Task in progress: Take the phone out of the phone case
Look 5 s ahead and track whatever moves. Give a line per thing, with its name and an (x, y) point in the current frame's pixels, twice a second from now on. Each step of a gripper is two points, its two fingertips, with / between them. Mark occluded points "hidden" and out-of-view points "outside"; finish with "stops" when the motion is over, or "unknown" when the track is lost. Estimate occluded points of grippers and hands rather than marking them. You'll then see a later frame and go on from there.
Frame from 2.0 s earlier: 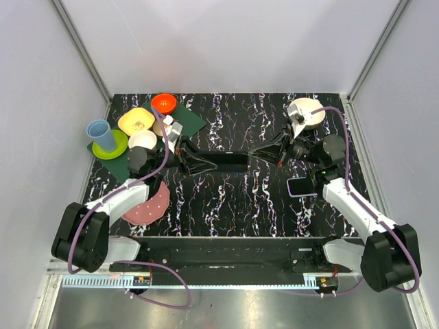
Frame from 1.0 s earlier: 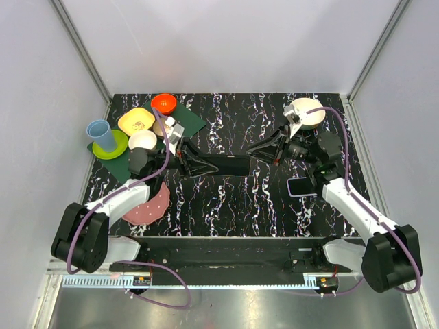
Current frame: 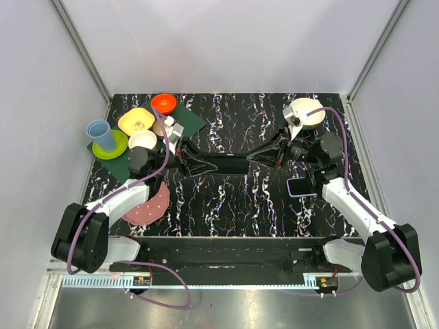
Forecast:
robot's right gripper: (247, 157)/(246, 153) (247, 156)/(247, 154) (247, 155)/(246, 154) (247, 153)/(247, 153) (247, 152)/(247, 151) (251, 142)/(251, 142) (252, 151)/(252, 149) (250, 157)/(250, 154) (249, 158)/(248, 155) (248, 157)/(248, 154) (248, 155)/(247, 153)

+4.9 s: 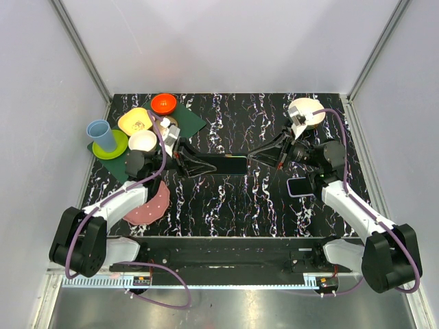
robot's right gripper: (248, 155)/(247, 153) (247, 153)/(247, 152) (246, 149)/(246, 148) (245, 146)/(245, 146) (242, 146)/(242, 145) (240, 145)/(240, 144) (238, 146)/(239, 145) (237, 146)/(238, 145) (237, 147)/(239, 145) (244, 149)/(246, 143) (249, 146)/(253, 136)

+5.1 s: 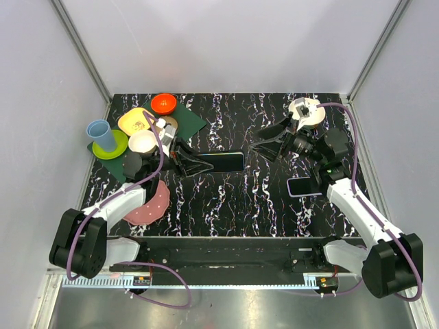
black phone in a dark case: (220, 162) (217, 158) (215, 154) (216, 155) (216, 155) (216, 155) (216, 155) (217, 156) stops
robot's right gripper: (249, 145)/(255, 133) (250, 147)/(255, 135) (249, 162)/(252, 146) (243, 169)/(244, 154) (240, 167)/(241, 158) (240, 165)/(240, 160) (239, 165)/(239, 162) stops

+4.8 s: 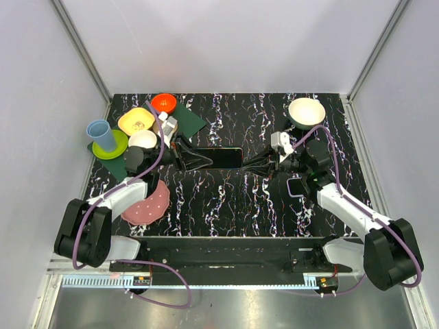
robot's right gripper: (240, 168)/(240, 165) (241, 167)/(241, 164) (241, 165)/(241, 162) (241, 164)/(242, 162) (242, 162)/(242, 159) (241, 161)/(242, 159) (240, 161)/(241, 158) (240, 158)/(241, 155) (245, 160)/(247, 152) (253, 150)/(257, 140) (252, 156)/(254, 144)

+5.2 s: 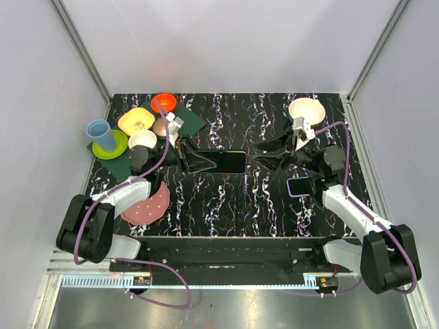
robot's right gripper: (251, 156)/(253, 145) (248, 156)/(251, 144) (247, 155)/(251, 142) (246, 153)/(250, 141) (245, 153)/(250, 142) (245, 152)/(250, 141) (243, 150)/(248, 140) (243, 164)/(245, 149) (241, 165)/(243, 152) (238, 168)/(239, 156) (233, 171)/(234, 160)

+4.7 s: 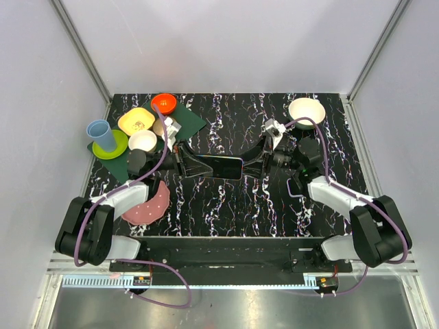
robot's left gripper: (213, 166)/(213, 167) (213, 166)/(213, 167) (213, 166)/(213, 167) (214, 165)/(214, 166) (213, 160)/(213, 164) (211, 152)/(212, 160) (209, 144)/(210, 161) (214, 137)/(220, 161) (224, 154)/(228, 181) (225, 158)/(228, 185) (227, 157)/(230, 182)
robot's right gripper: (235, 170)/(236, 159) (231, 170)/(232, 161) (229, 170)/(229, 163) (227, 168)/(227, 167) (226, 170)/(226, 170) stops

